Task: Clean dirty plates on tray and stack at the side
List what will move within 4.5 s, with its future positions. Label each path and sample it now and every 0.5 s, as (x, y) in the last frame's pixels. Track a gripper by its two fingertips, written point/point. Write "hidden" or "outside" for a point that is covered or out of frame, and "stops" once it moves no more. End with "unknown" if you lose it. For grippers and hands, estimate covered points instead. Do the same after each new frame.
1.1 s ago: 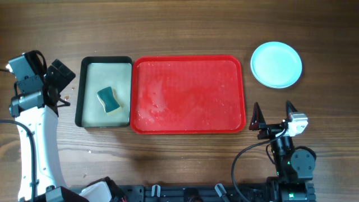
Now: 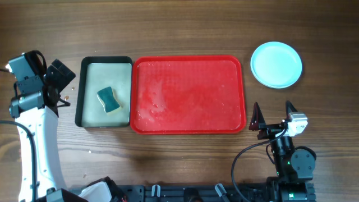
robot's left gripper: (39, 92)/(63, 71) (56, 71)/(87, 54) (47, 106)/(83, 89) (56, 136)/(90, 121) (49, 111)/(83, 100) (65, 97)/(95, 95) (74, 99)/(103, 94) (89, 112)/(113, 103) stops

